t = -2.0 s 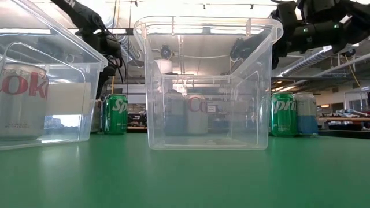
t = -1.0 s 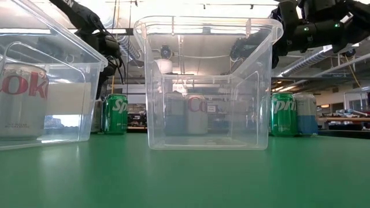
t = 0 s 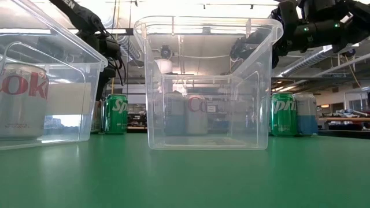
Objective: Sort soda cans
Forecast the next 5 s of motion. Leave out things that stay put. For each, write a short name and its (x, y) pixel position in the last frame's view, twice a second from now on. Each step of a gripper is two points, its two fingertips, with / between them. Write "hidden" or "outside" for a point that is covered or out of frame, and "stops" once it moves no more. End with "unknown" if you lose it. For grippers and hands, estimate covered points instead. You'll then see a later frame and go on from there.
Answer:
clear plastic bin with a beige label: (45, 84) (45, 84) (45, 84) (45, 84) (45, 84) (45, 84) (45, 84) (45, 84) (40, 85) (35, 87) (35, 88)
silver Diet Coke can: (94, 116) (94, 116) (96, 105) (109, 75) (121, 56) (105, 33) (82, 7) (32, 7) hidden hidden hidden
robot's left gripper: (87, 103)/(97, 103) (88, 106)/(98, 106) (86, 97)/(92, 97) (104, 61)/(111, 60) (116, 42)/(121, 38) (124, 23)/(123, 11) outside outside outside outside outside

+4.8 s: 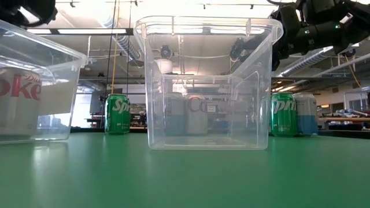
clear plastic bin with a beige label: (35, 87) (35, 89) (35, 89) (35, 89) (35, 89) (35, 89) (34, 88) (28, 85) (23, 81) (22, 79) (21, 78)
silver Diet Coke can: (17, 104) (15, 105) (15, 105) (15, 105) (15, 105) (15, 105) (12, 104) (5, 96) (1, 83) stops
robot's left gripper: outside outside outside outside outside (74, 57)/(74, 57) (58, 78)/(58, 78) (30, 76)/(30, 76) (32, 70)/(32, 70) (69, 42)/(69, 42) (68, 46)/(64, 41)
robot's right gripper: (241, 46)/(240, 58) (241, 44)/(240, 56) (241, 44)/(240, 56) (241, 44)/(240, 56) (241, 42)/(239, 55) (241, 45)/(240, 53) (240, 50)/(240, 51) (240, 50)/(240, 50) (240, 51)/(240, 51) (240, 45)/(240, 45) (240, 43)/(240, 43)

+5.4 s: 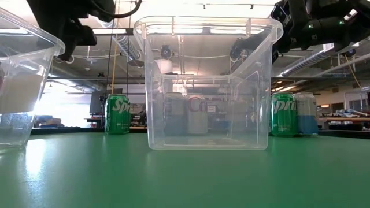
clear plastic bin with a beige label: (21, 78) (21, 78) (22, 78) (35, 75) (19, 77) (14, 78) stops
robot's left gripper: (62, 60)/(50, 49) (58, 53)/(41, 38) (56, 70)/(43, 62) (60, 68)/(58, 66) (26, 65)/(22, 63) (14, 64)/(9, 62) (26, 54)/(10, 46) outside outside outside outside

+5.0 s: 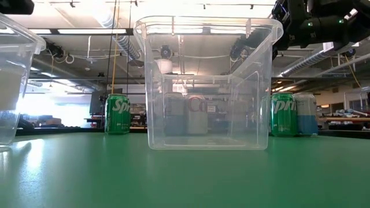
green Sprite can: (284, 114) (284, 114) (284, 114) (284, 114) (284, 114) (284, 114) (284, 114) (284, 114) (286, 114) (268, 78) (245, 44)
robot's left gripper: outside outside outside outside outside outside outside outside outside outside (162, 15)/(162, 15)
robot's right gripper: (240, 38)/(239, 40) (240, 38)/(239, 40) (240, 38)/(239, 40) (240, 38)/(239, 40) (240, 38)/(239, 40) (237, 40)/(237, 42) (260, 59)/(263, 61) (273, 80)/(279, 81) (278, 104)/(282, 101) (271, 87)/(274, 89) (242, 16)/(245, 25)

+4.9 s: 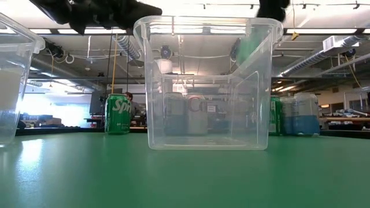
green Sprite can: (254, 49) (222, 47) (215, 79) (215, 101) (216, 104) (217, 107) stops
robot's left gripper: (161, 11)/(161, 11) (162, 21)/(162, 21) (157, 20)/(157, 20) (157, 22)/(157, 22) (157, 22)/(157, 22) (157, 23)/(157, 23) (157, 23)/(157, 23) (156, 25)/(156, 25) (155, 28)/(155, 28) stops
robot's right gripper: (251, 26)/(253, 34) (212, 20)/(212, 29) (211, 64)/(209, 68) (211, 91)/(209, 91) (210, 84)/(207, 81) (183, 61)/(185, 68) (199, 88)/(200, 88) (198, 65)/(198, 66) (236, 58)/(237, 58) (258, 87)/(263, 87) (264, 103)/(270, 102)

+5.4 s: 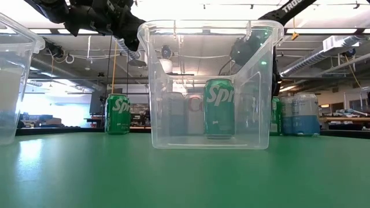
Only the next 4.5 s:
green Sprite can: (271, 116) (258, 95) (244, 45) (239, 18) (228, 61) (223, 88) (223, 105) stops
robot's right gripper: (267, 106)/(272, 104) (253, 78)/(259, 80) (238, 14)/(249, 28) outside/(251, 6) (235, 36)/(227, 45) (229, 67)/(219, 69) (230, 85)/(221, 84) (235, 84)/(223, 83) (218, 55)/(210, 60) (200, 83)/(200, 83)

